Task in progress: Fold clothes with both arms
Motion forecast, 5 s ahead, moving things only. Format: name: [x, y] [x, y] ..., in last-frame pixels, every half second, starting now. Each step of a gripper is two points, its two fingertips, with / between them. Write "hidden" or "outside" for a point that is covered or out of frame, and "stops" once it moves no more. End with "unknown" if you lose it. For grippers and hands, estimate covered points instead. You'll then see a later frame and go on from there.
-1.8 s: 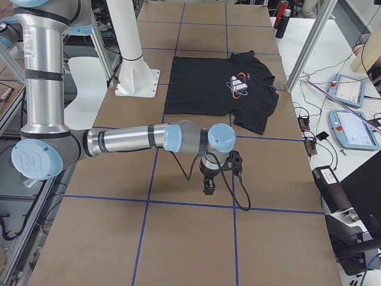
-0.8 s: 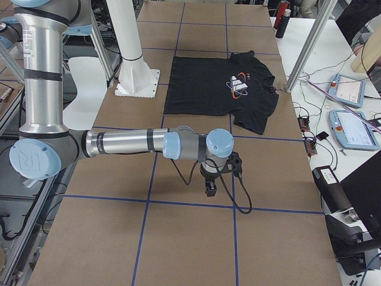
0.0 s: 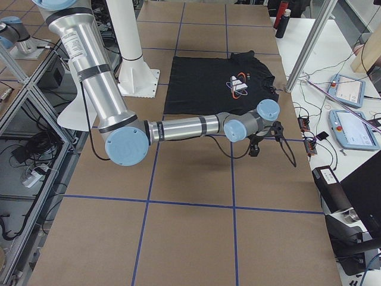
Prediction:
robot's right gripper: [248, 138]/[249, 154] [261, 126]/[260, 138] [265, 124]/[263, 136] [264, 126]/[263, 135] [262, 128]/[262, 135] [262, 130]/[262, 135] [261, 125]/[261, 125] [252, 127]/[252, 127] [254, 121]/[254, 121] [254, 101]/[254, 101] [251, 90]/[251, 90]

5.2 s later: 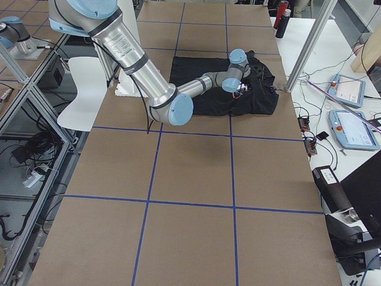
robot's left gripper: outside outside [225, 0]/[222, 3] [235, 15]/[232, 18] [242, 24]/[240, 28] [248, 34]/[245, 38] [250, 41]/[248, 45] [252, 45]/[250, 48] [251, 46]/[250, 49] stops
robot's right gripper: [250, 89]/[250, 89] [250, 88]/[250, 89] [249, 83]/[249, 90] [241, 76]/[240, 89] [232, 78]/[231, 92] [229, 85]/[227, 99] [224, 90]/[221, 105] [222, 93]/[218, 108] stops

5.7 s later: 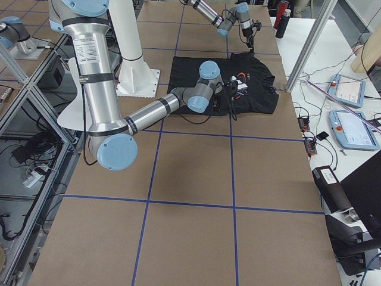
robot's left gripper: [252, 50]/[251, 52] [251, 51]/[251, 52] [250, 50]/[250, 50] [246, 47]/[245, 47] [247, 47]/[247, 47] [247, 56]/[247, 56] [248, 62]/[248, 62] [250, 64]/[250, 64] [250, 65]/[250, 65] [241, 56]/[241, 58] [231, 47]/[231, 47]
robot's right gripper: [222, 95]/[219, 109] [222, 94]/[219, 109] [223, 93]/[220, 108] [223, 93]/[220, 108] [223, 93]/[220, 108] [223, 94]/[220, 109] [223, 96]/[220, 110] [223, 95]/[220, 110] [224, 91]/[221, 106] [220, 85]/[213, 99] [201, 87]/[192, 98]

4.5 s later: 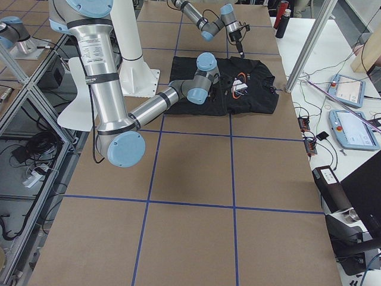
robot's left gripper: [243, 57]/[242, 59] [231, 48]/[231, 48] [227, 45]/[227, 45] [222, 41]/[222, 40] [222, 40]/[222, 39] [222, 40]/[222, 39] [222, 41]/[222, 40] [222, 41]/[222, 41] [214, 45]/[216, 45] [194, 45]/[197, 45] [182, 48]/[186, 50]
robot's right gripper: [220, 85]/[214, 99] [203, 86]/[194, 97] [183, 93]/[173, 102] [177, 101]/[167, 109] [170, 104]/[162, 111] [168, 107]/[160, 114] [167, 110]/[161, 114] [165, 112]/[163, 113] [162, 112]/[162, 112] [159, 111]/[159, 111] [159, 112]/[159, 112]

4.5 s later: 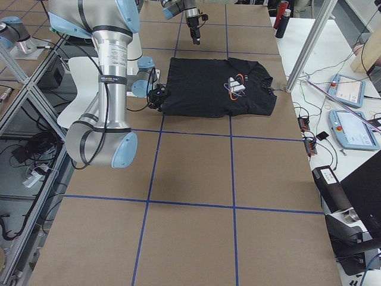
robot's left gripper: [195, 45]/[198, 45] [183, 47]/[187, 49] [173, 52]/[177, 55] [170, 53]/[173, 57] [169, 56]/[171, 59] [168, 58]/[171, 61] [168, 58]/[170, 61] [169, 59]/[170, 60] [169, 58]/[169, 58] [167, 56]/[167, 56] [166, 56]/[167, 58]

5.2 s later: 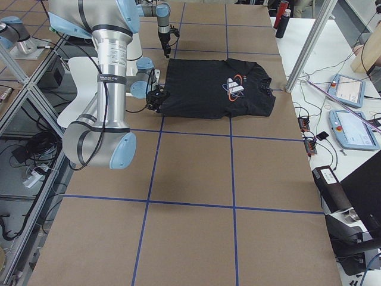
robot's left gripper: [166, 56]/[167, 59] [166, 58]/[167, 60] [167, 58]/[169, 60] [167, 58]/[169, 60] [167, 59]/[169, 61] [168, 59]/[169, 61] [169, 59]/[169, 59] [168, 57]/[168, 57] [164, 54]/[164, 54] [163, 47]/[163, 47] [177, 43]/[177, 43]
robot's right gripper: [158, 113]/[158, 113] [158, 113]/[158, 113] [158, 113]/[158, 113] [158, 114]/[158, 114] [158, 114]/[158, 114] [158, 114]/[158, 114] [158, 114]/[158, 114] [158, 113]/[158, 113] [152, 111]/[152, 111] [154, 109]/[154, 109] [173, 106]/[173, 106]

